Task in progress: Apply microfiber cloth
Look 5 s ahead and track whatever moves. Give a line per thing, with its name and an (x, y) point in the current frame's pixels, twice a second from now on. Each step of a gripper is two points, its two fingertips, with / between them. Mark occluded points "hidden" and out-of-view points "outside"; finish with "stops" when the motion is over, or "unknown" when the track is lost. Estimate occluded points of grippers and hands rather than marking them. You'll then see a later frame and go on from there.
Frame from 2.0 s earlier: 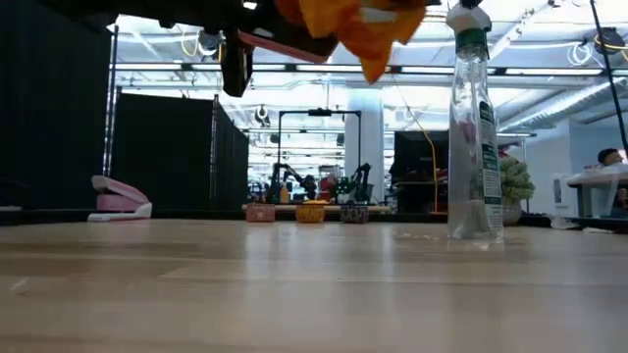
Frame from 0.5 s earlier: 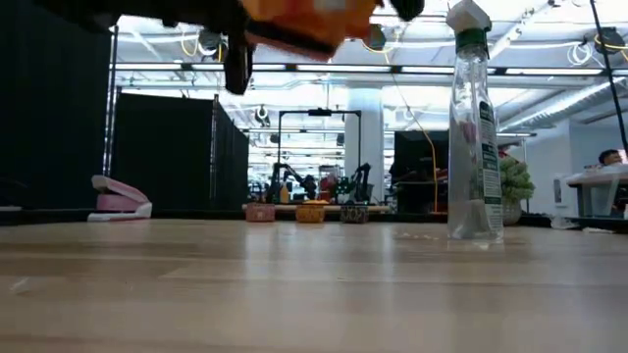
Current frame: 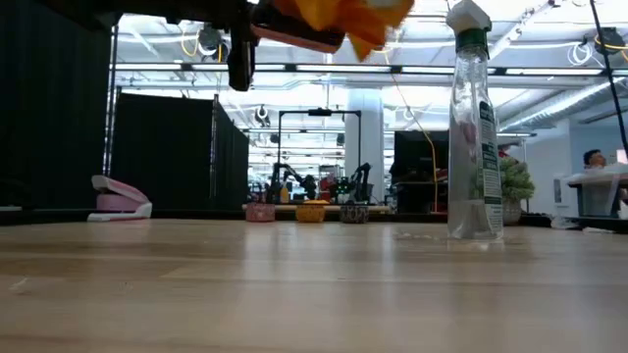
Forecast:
orange microfiber cloth: (345, 8) (361, 51) (337, 31) (414, 8) (351, 3) (444, 15) (545, 191) (561, 221) (564, 227) stops
smartphone in pink case: (300, 24) (302, 22) (298, 43) (306, 14) (306, 24) (298, 6) (298, 8) (302, 11) hidden hidden hidden
left gripper: (309, 11)/(307, 23) (310, 10)/(308, 22) (307, 26)/(303, 38) (312, 2)/(310, 13) (312, 10)/(309, 21) (306, 0)/(304, 4) (304, 0)/(302, 3) outside outside outside outside
right gripper: outside (343, 64)/(351, 57) (316, 30)/(323, 26) outside outside outside (575, 169)/(567, 171) outside outside outside outside

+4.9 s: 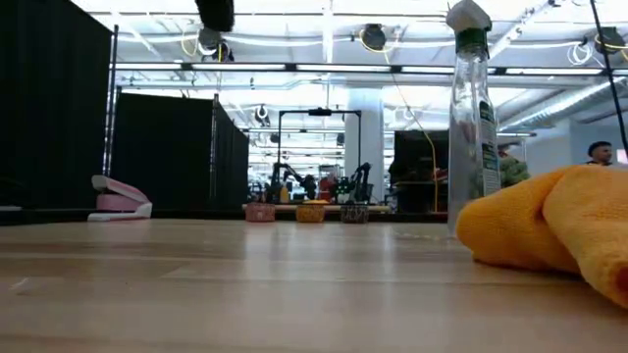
smartphone in pink case: hidden hidden hidden hidden hidden hidden hidden hidden (327, 6) (355, 36) (387, 69)

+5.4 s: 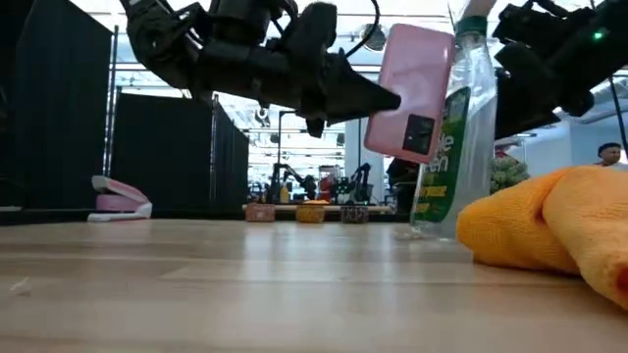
smartphone in pink case: (410, 93) (366, 58) (323, 24) (296, 13) (293, 16) (293, 16) (294, 14) (293, 14) (304, 17) (338, 20) (376, 18)
Simple Green spray bottle: (460, 129) (455, 127) (450, 124) (448, 123) (448, 123) (448, 123) (448, 123) (448, 123) (448, 123) (455, 123) (455, 123)
left gripper: (400, 101)/(396, 104) outside outside outside (286, 0)/(283, 0) (286, 0)/(283, 0) (286, 0)/(283, 0) (286, 0)/(283, 0) (296, 3)/(292, 6) (330, 16)/(326, 19) (369, 17)/(365, 20)
right gripper: (479, 140)/(469, 129) (474, 118)/(465, 108) (469, 95)/(461, 87) (471, 66)/(463, 57) (502, 14)/(510, 10) (496, 38)/(505, 35) (446, 14)/(453, 20) (434, 5)/(447, 22) (422, 0)/(430, 16) (420, 0)/(412, 22) (420, 0)/(412, 19)

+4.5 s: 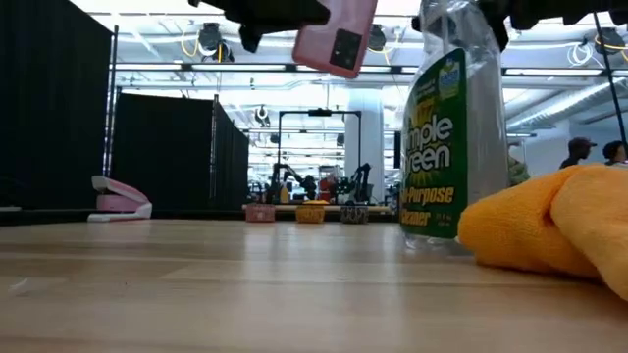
smartphone in pink case: (338, 20) (376, 18) (404, 23) (408, 24) (408, 24) (395, 24) (356, 30) (328, 14) (346, 9) (353, 10) (346, 7)
Simple Green spray bottle: (455, 123) (455, 123) (455, 123) (455, 123) (436, 127) (436, 126) (436, 126) (437, 126) (439, 125) stops
left gripper: (330, 16)/(326, 19) (369, 17)/(365, 20) (400, 29)/(396, 32) (404, 33)/(400, 36) (403, 34)/(399, 37) (389, 32)/(385, 35) (346, 34)/(343, 36) outside outside (353, 0)/(349, 1) outside
right gripper: (420, 0)/(412, 22) (420, 0)/(412, 19) (420, 0)/(412, 16) (420, 0)/(413, 13) (412, 0)/(414, 10) (414, 0)/(420, 10) (419, 0)/(427, 13) (422, 0)/(432, 15) (423, 0)/(431, 12) (428, 0)/(434, 12) (432, 0)/(438, 13)

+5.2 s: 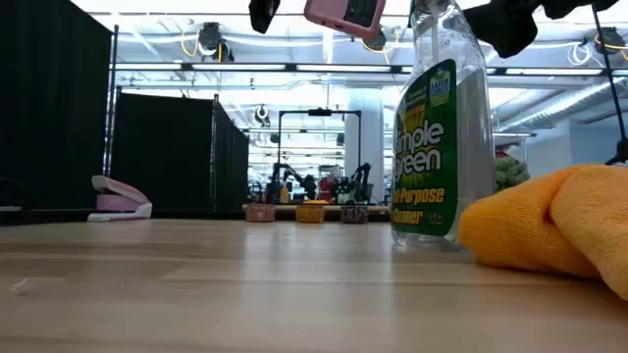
orange microfiber cloth: (566, 226) (566, 226) (566, 226) (566, 226) (566, 226) (566, 226) (567, 224) (572, 218) (575, 222) (579, 226) (579, 226)
smartphone in pink case: (346, 7) (345, 7) (361, 12) (377, 17) (390, 21) (392, 20) (385, 20) (353, 20) (337, 24) (321, 28) (316, 34)
Simple Green spray bottle: (443, 125) (443, 125) (445, 124) (448, 123) (449, 123) (445, 124) (449, 123) (462, 114) (478, 120) (494, 126) (500, 126)
left gripper: outside outside outside outside (383, 31)/(379, 34) (385, 27)/(381, 30) (377, 26)/(373, 29) (343, 23)/(339, 25) (326, 27)/(322, 30) (308, 32)/(305, 34) (302, 35)/(299, 37)
right gripper: (432, 0)/(438, 13) (426, 0)/(430, 9) (422, 0)/(422, 8) (417, 0)/(414, 7) (414, 0)/(408, 6) (414, 0)/(410, 7) (410, 2)/(411, 9) (437, 3)/(430, 11) (462, 19)/(463, 29) (488, 35)/(496, 47) (530, 57)/(535, 75)

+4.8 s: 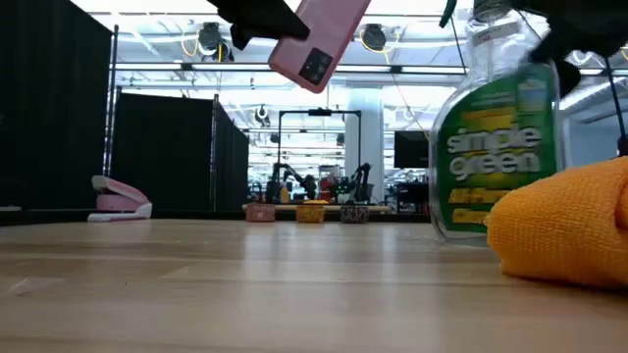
orange microfiber cloth: (579, 226) (579, 226) (581, 242) (558, 199) (440, 6) (434, 4) (441, 2) (449, 1) hidden hidden hidden
smartphone in pink case: (322, 29) (307, 40) (286, 24) (332, 42) (346, 26) (348, 19) (347, 13) (352, 6) (345, 3) hidden hidden
left gripper: (309, 33)/(306, 35) (292, 38)/(289, 40) (274, 12)/(271, 15) (318, 29)/(314, 30) (337, 2)/(333, 1) outside outside outside outside outside outside
right gripper: (530, 57)/(535, 75) outside (626, 201)/(618, 204) (626, 201)/(622, 204) outside outside outside outside outside outside outside

